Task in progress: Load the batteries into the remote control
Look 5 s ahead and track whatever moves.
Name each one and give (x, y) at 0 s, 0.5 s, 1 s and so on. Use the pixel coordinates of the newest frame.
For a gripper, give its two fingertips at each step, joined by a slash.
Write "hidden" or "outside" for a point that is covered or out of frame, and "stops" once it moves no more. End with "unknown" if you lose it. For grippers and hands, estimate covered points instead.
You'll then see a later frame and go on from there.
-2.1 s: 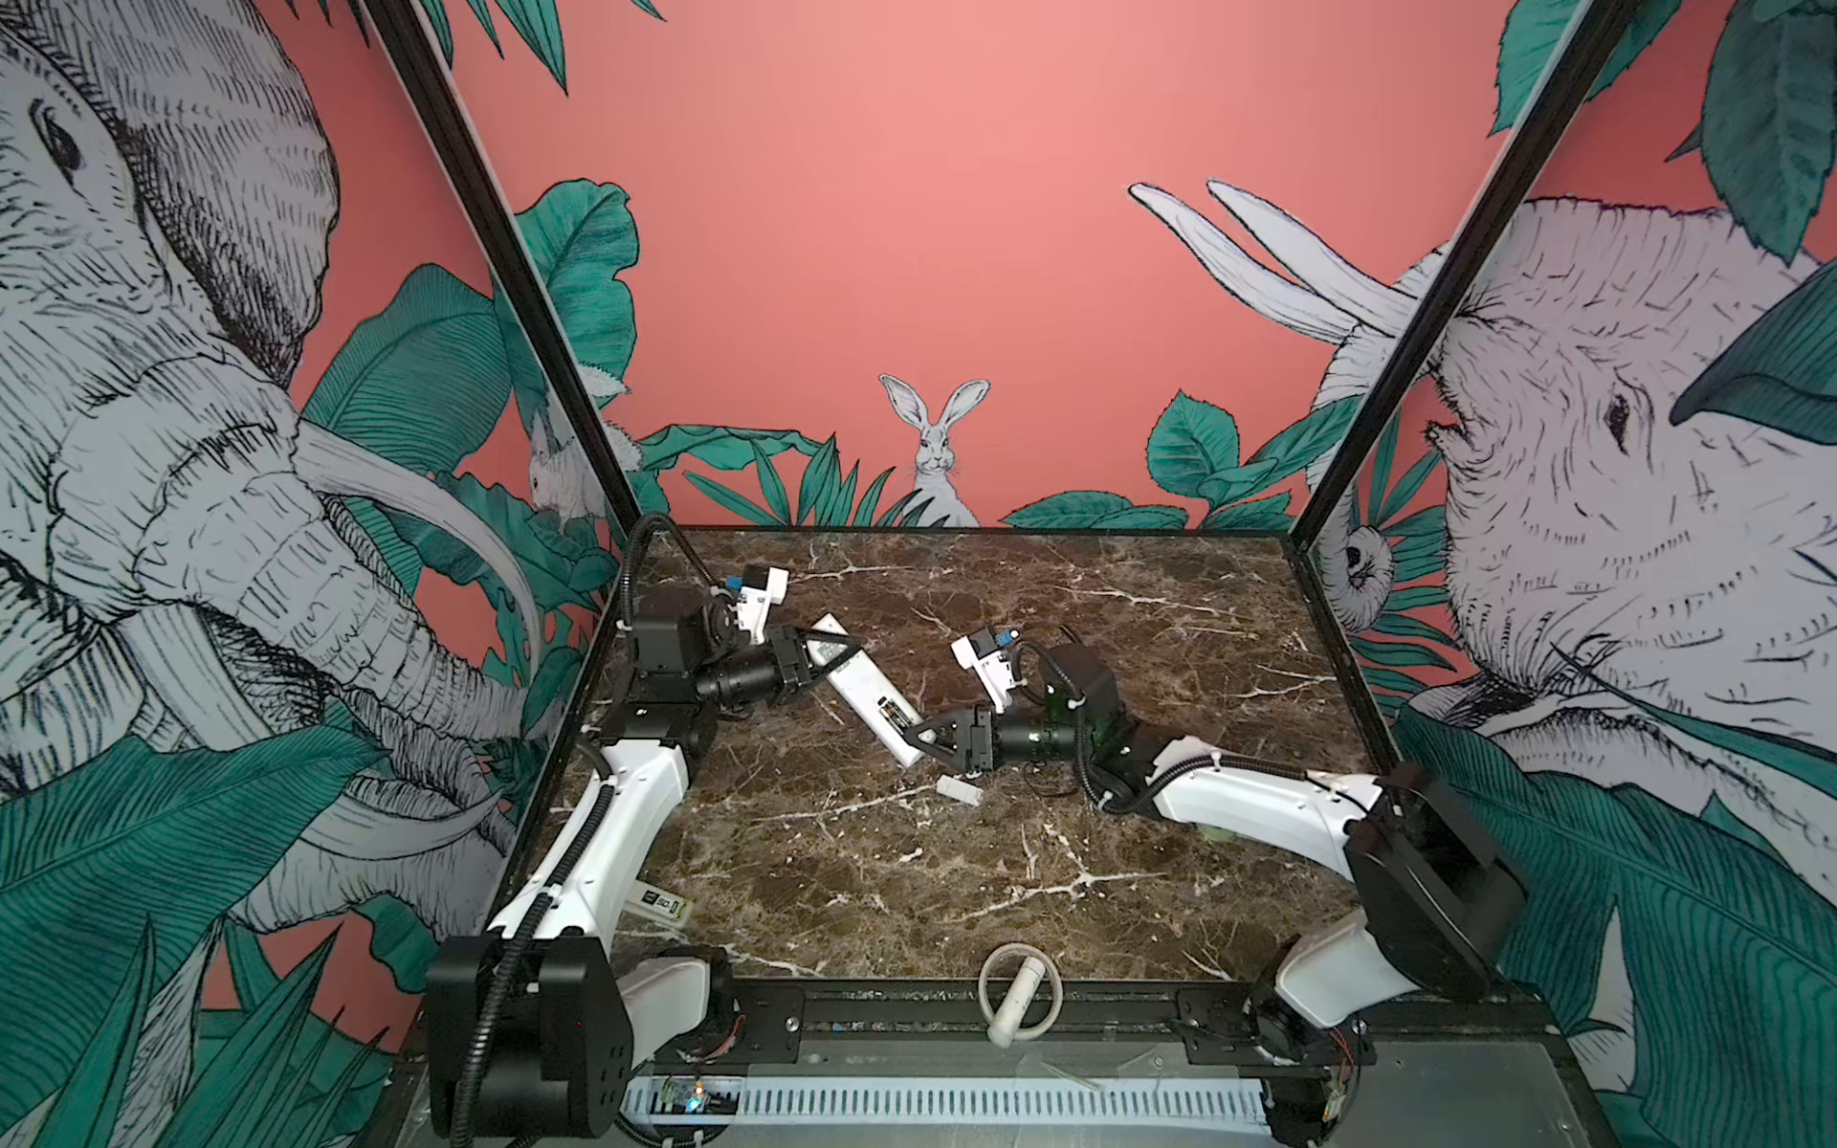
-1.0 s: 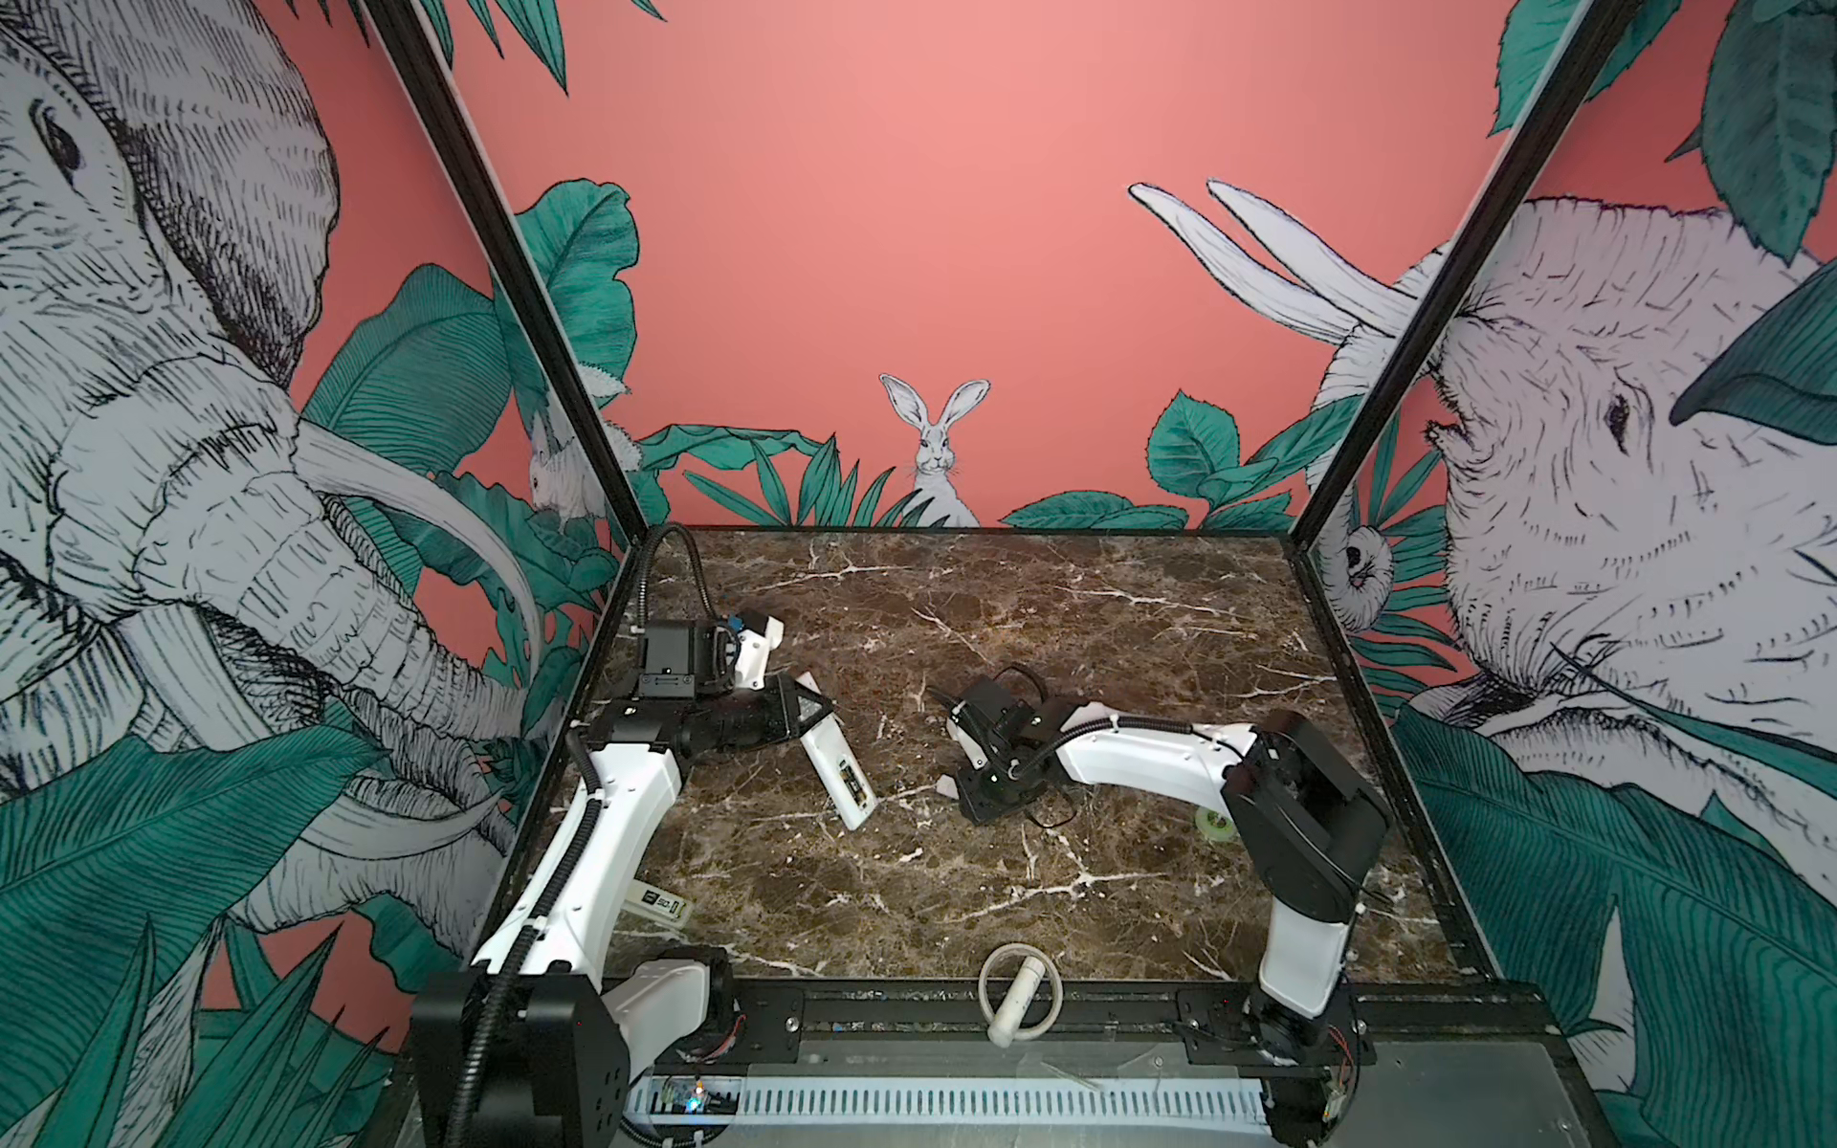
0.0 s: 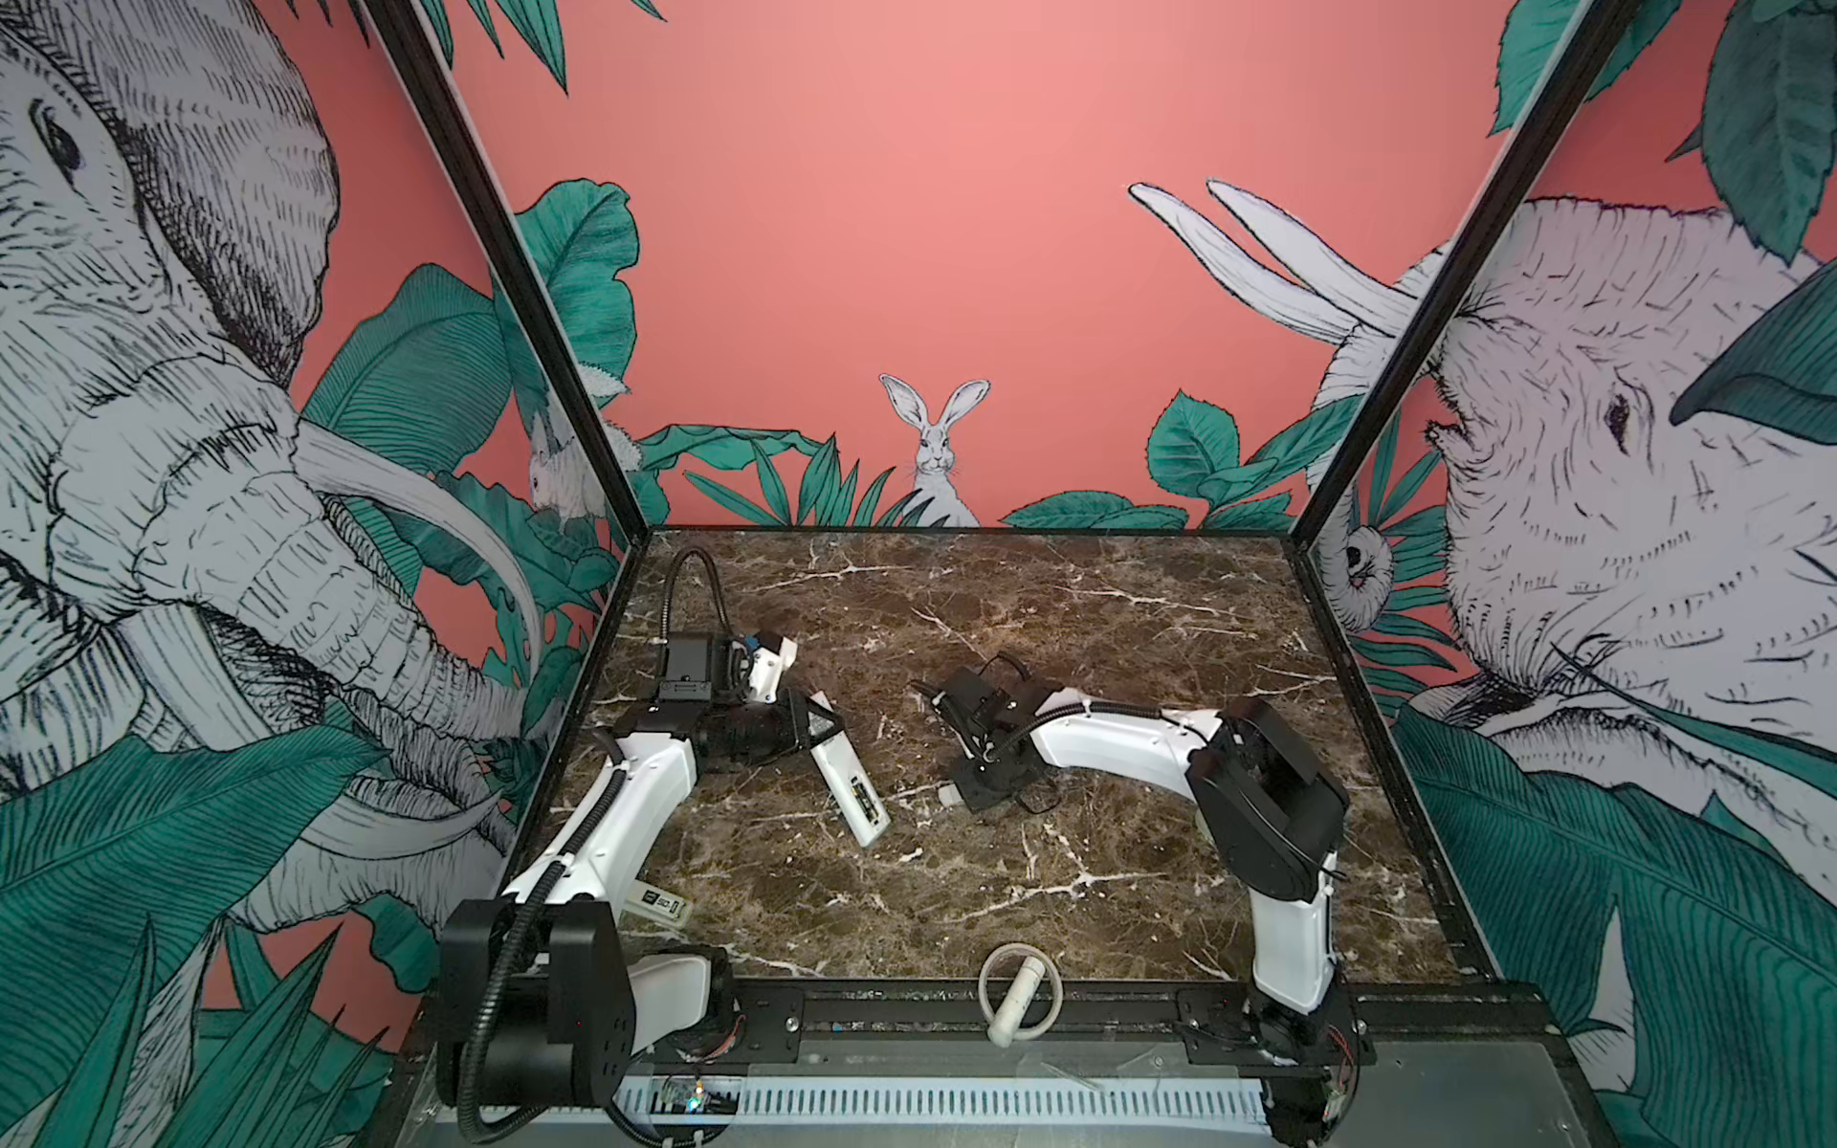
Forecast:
white remote control: (847, 769) (896, 798) stops
small white battery cover: (961, 792) (979, 798) (1013, 795) (990, 806) (982, 798) (967, 786) (963, 779) (964, 772) (960, 761) hidden hidden
robot's left gripper: (834, 726)/(842, 722) (892, 750)/(900, 747) (905, 759)/(913, 755) (878, 771)/(918, 753) (904, 766)/(938, 757) (945, 775)/(955, 773) (952, 770)/(955, 770) (954, 769)/(955, 769) (955, 769)/(956, 769) (936, 735)/(937, 735) (963, 744)/(964, 745)
robot's right gripper: (982, 791)/(986, 789) (1002, 792)/(1004, 790) (1038, 794)/(1041, 792) (1013, 801)/(1015, 800) (1002, 794)/(1004, 792) (984, 778)/(986, 777) (986, 775)/(988, 773) (985, 767)/(988, 764) (982, 766)/(988, 762) (988, 797)/(1054, 763) (1077, 803)/(1152, 792)

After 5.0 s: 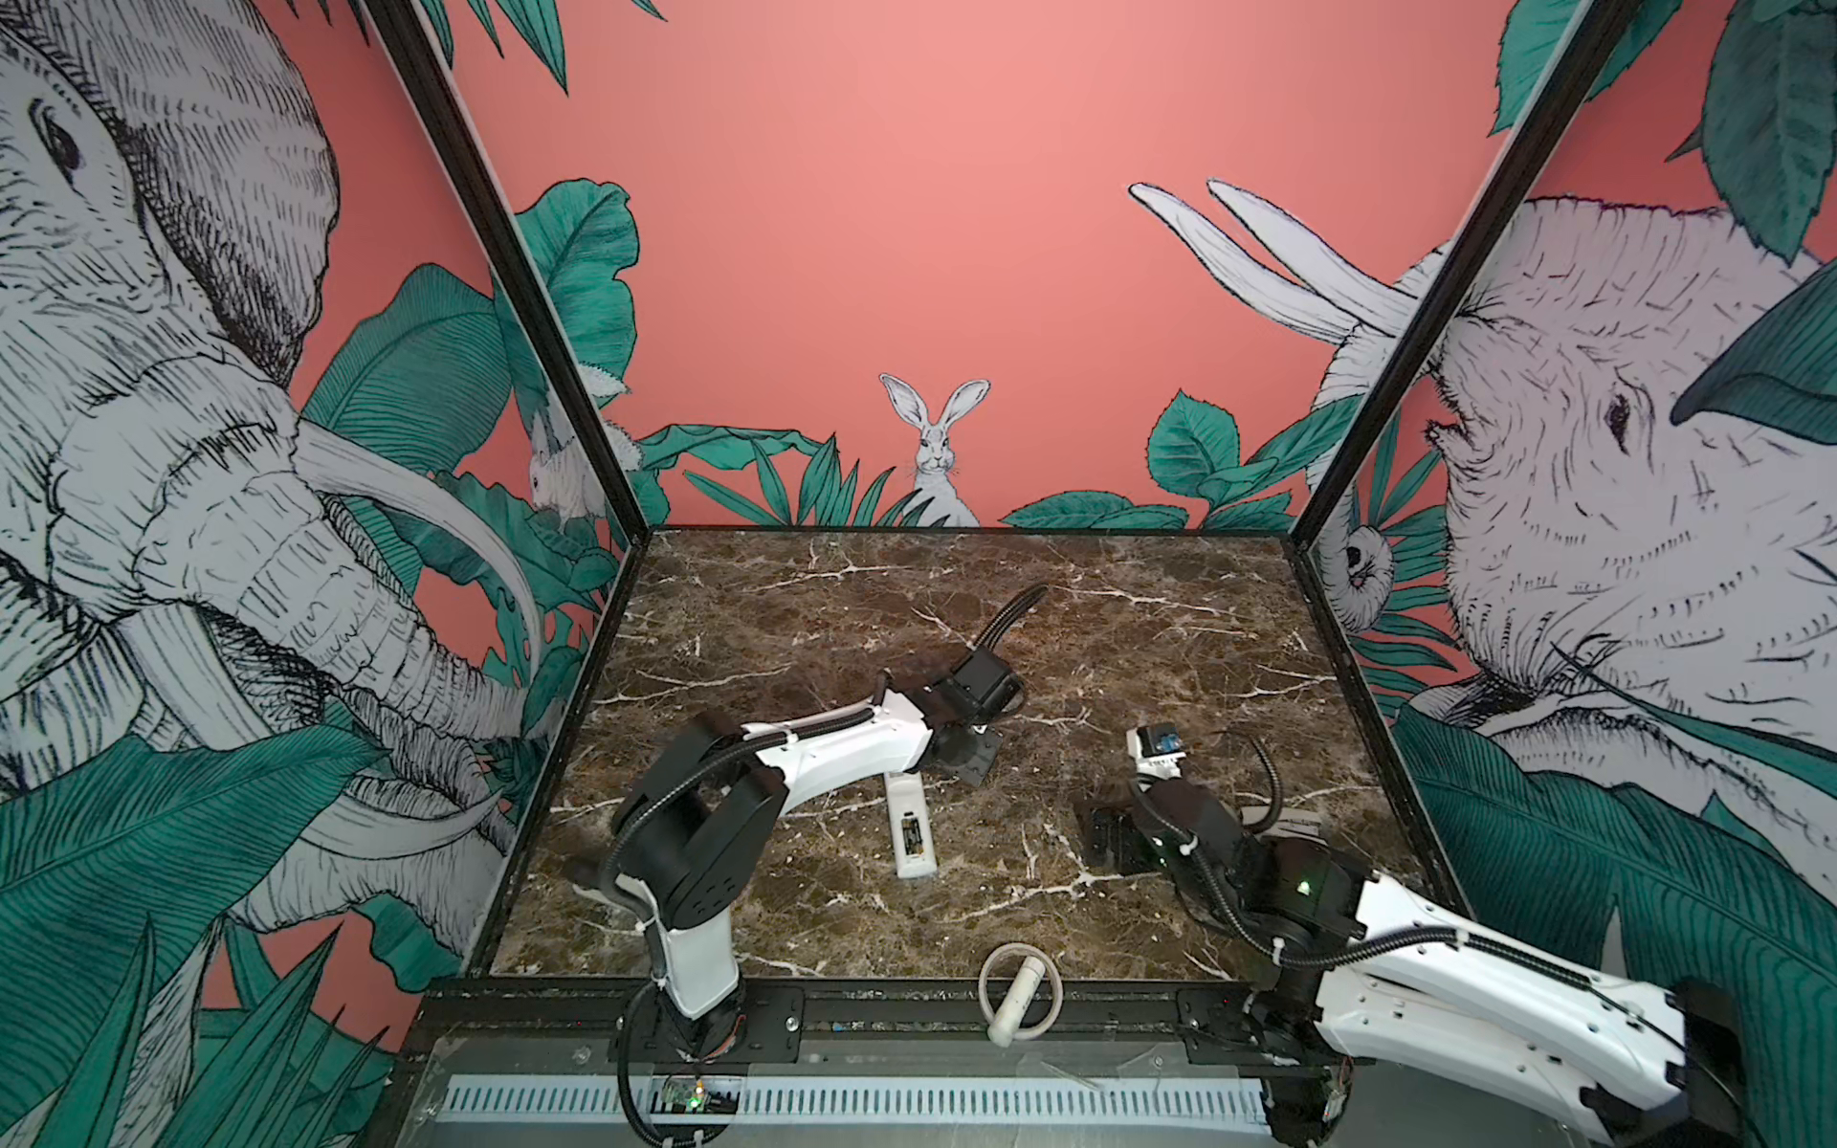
robot's left gripper: (963, 744)/(964, 745) (989, 762)/(989, 763) (989, 766)/(1019, 787) (922, 698)/(988, 723) (841, 740)/(910, 756) (843, 770)/(909, 790) (850, 780)/(914, 801) (854, 787)/(917, 807) (858, 825)/(921, 831) (902, 856)/(963, 859) (916, 821)/(979, 825)
robot's right gripper: (1077, 803)/(1152, 792) (1141, 811)/(1221, 817) (1161, 806)/(1245, 818) (1085, 816)/(1163, 815) (975, 793)/(1045, 790) (933, 758)/(990, 758) (959, 770)/(989, 764) (972, 780)/(988, 775) (995, 803)/(1010, 797) (1027, 776)/(1042, 770) (1036, 794)/(1051, 787)

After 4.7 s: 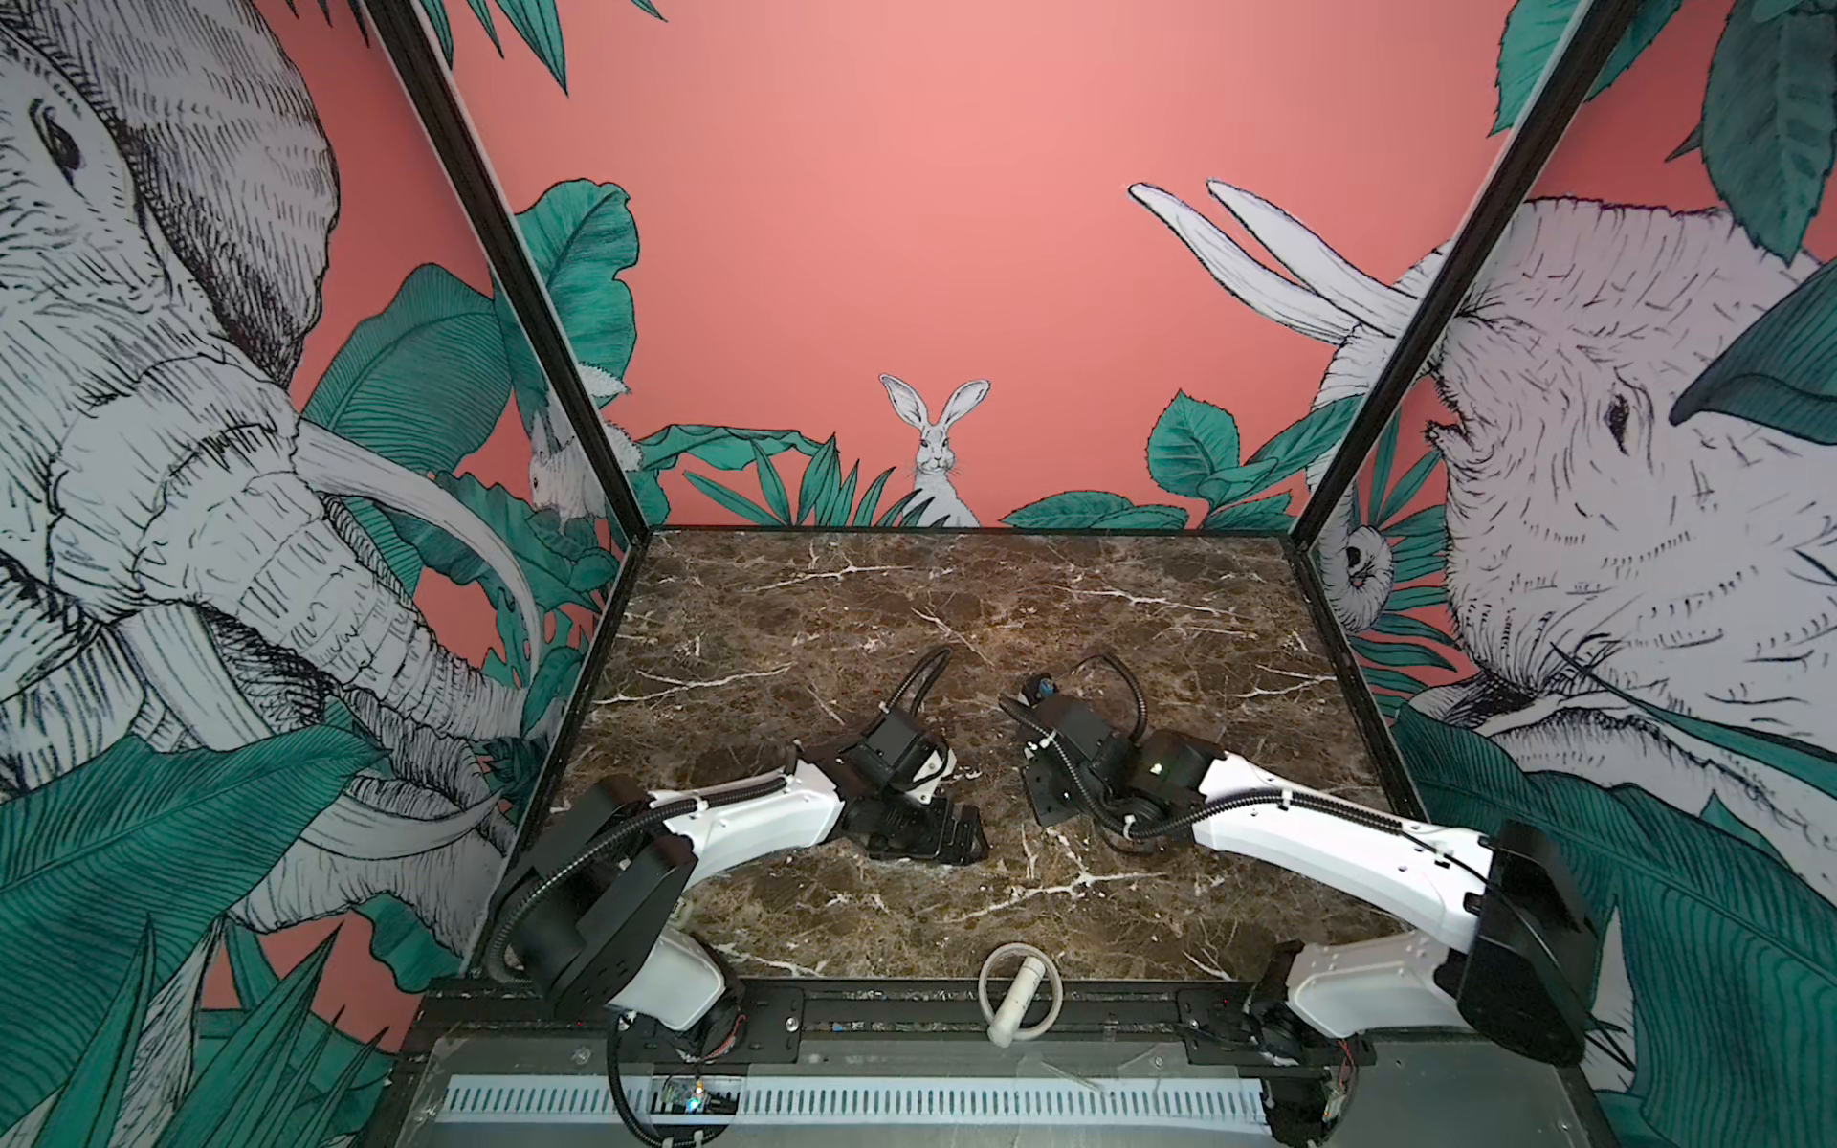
robot's left gripper: (927, 848)/(987, 850) (882, 805)/(948, 811) (823, 772)/(894, 789) (826, 786)/(894, 809) stops
robot's right gripper: (1035, 775)/(1050, 769) (1009, 795)/(1023, 788) (939, 814)/(951, 804) (935, 819)/(946, 808) (936, 822)/(947, 810) (936, 823)/(947, 811) (941, 825)/(951, 812) (941, 828)/(950, 815) (949, 834)/(958, 820) (948, 836)/(956, 821) (948, 850)/(964, 820)

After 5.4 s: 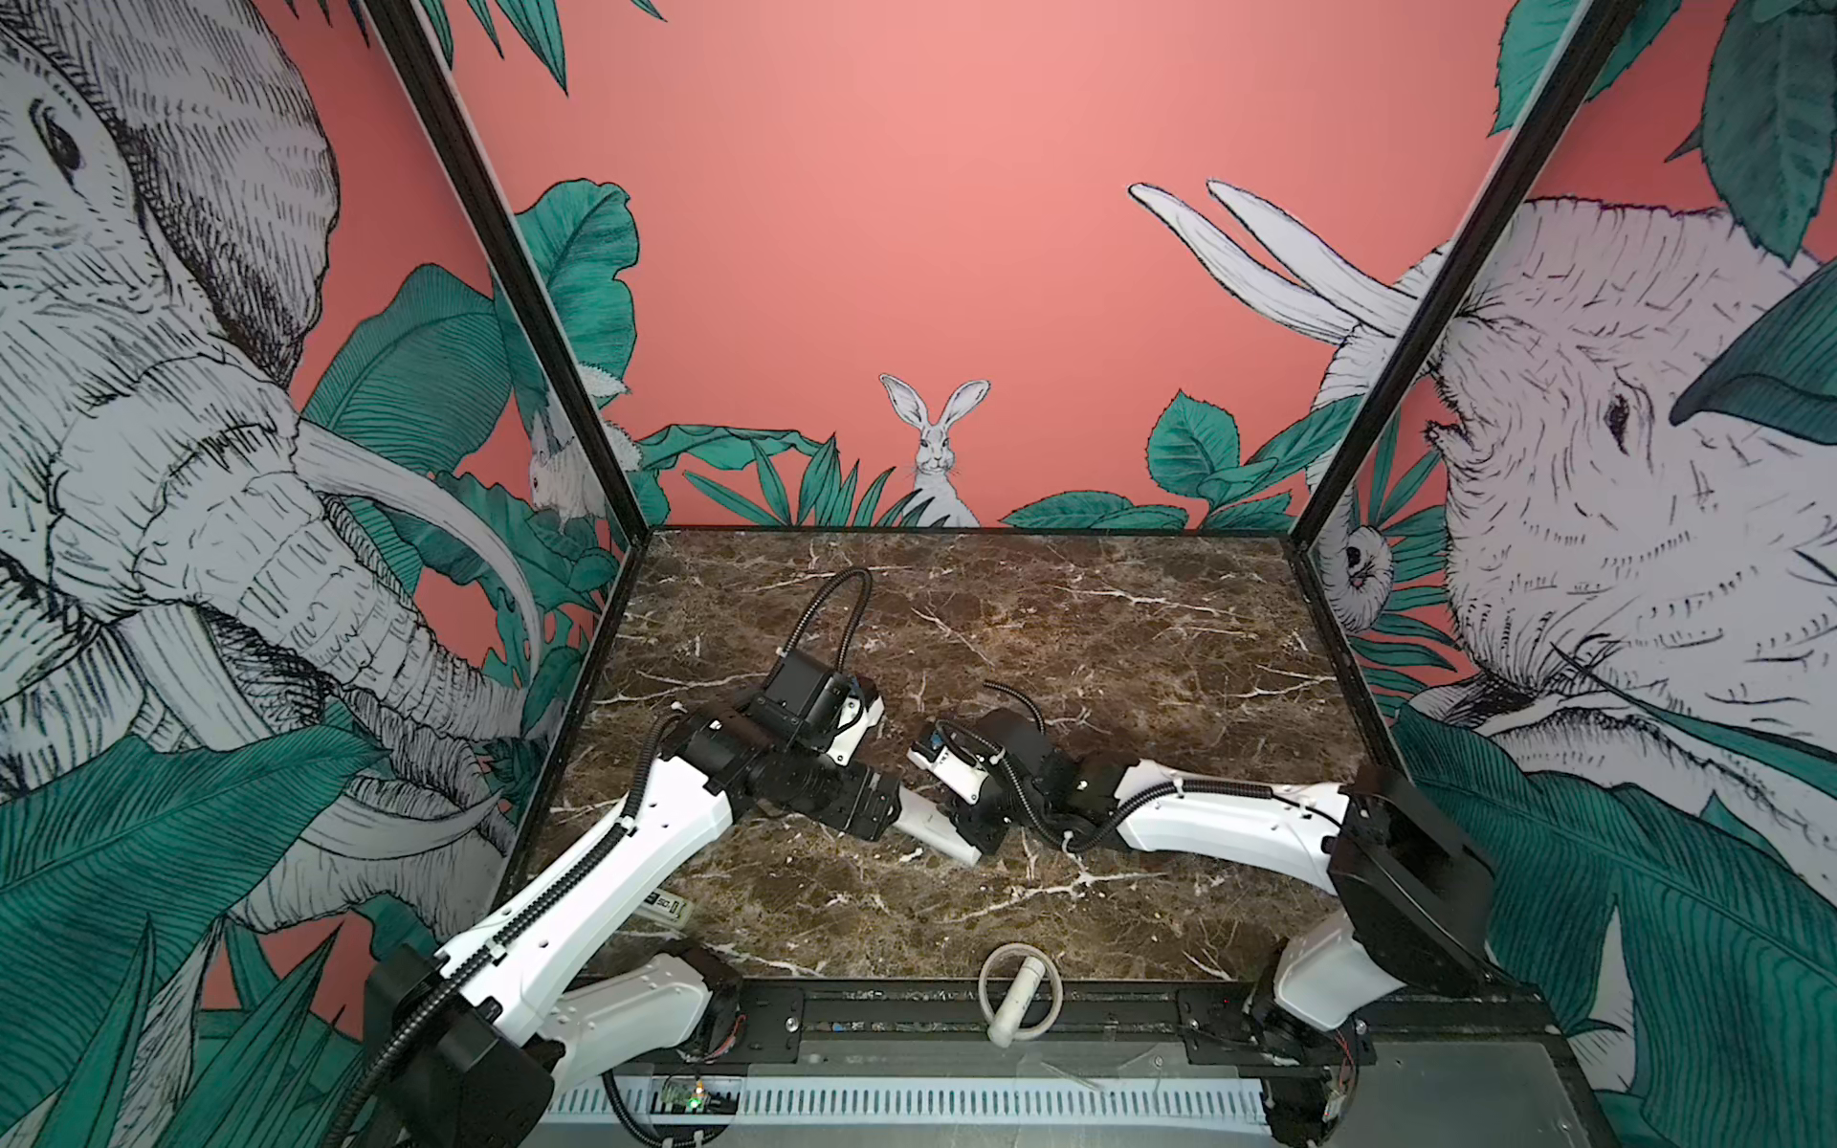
white remote control: (924, 818) (924, 821) (918, 815) (916, 814) (923, 796) (977, 719) (987, 696) (983, 697) (957, 713) (933, 736) (935, 768)
small white battery cover: (941, 832) (941, 832) (936, 827) (933, 826) (939, 812) (989, 745) (999, 727) (994, 731) hidden hidden hidden
robot's left gripper: (831, 788)/(899, 812) (831, 786)/(899, 809) (814, 775)/(885, 793) (811, 767)/(882, 785) (834, 730)/(902, 743) (913, 684)/(964, 704) (980, 648)/(998, 678) (987, 652)/(993, 673) (972, 659)/(987, 672) (922, 713)/(954, 715) (926, 736)/(960, 735)
robot's right gripper: (939, 811)/(946, 799) (942, 826)/(947, 819) (939, 858)/(968, 813) (940, 855)/(963, 818) (943, 842)/(965, 818) (985, 762)/(1004, 749) (997, 753)/(1001, 738) (994, 753)/(994, 737) (985, 763)/(995, 739) (1013, 803)/(1059, 778) (1001, 846)/(1051, 803)

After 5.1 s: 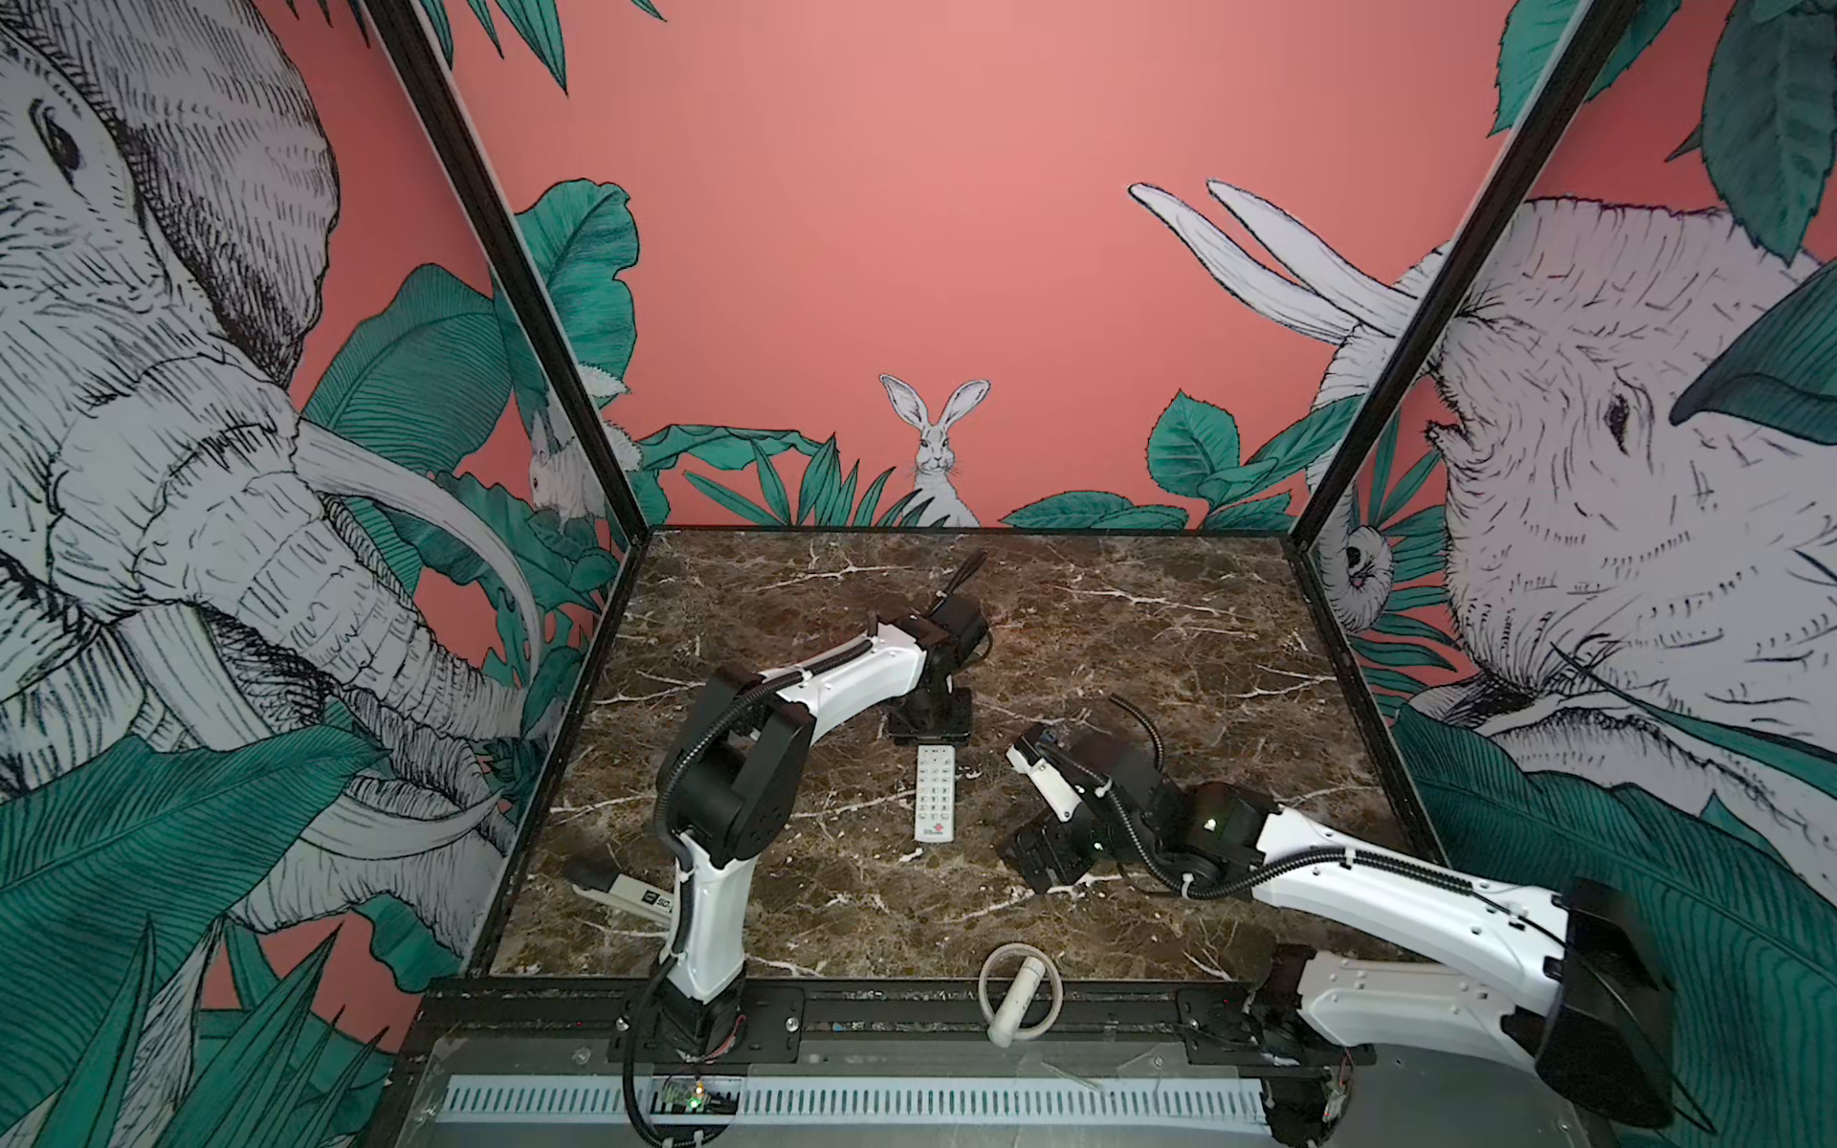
robot's left gripper: (923, 741)/(957, 740) (918, 751)/(951, 747) (901, 752)/(960, 746) (801, 655)/(875, 659) (677, 682)/(746, 673) (673, 681)/(743, 670) (689, 671)/(760, 666) stops
robot's right gripper: (999, 851)/(1051, 805) (997, 866)/(1052, 816) (1001, 865)/(1058, 815) (1062, 788)/(1130, 753) (1135, 723)/(1205, 698) (1168, 715)/(1239, 704) (1176, 694)/(1248, 691) stops

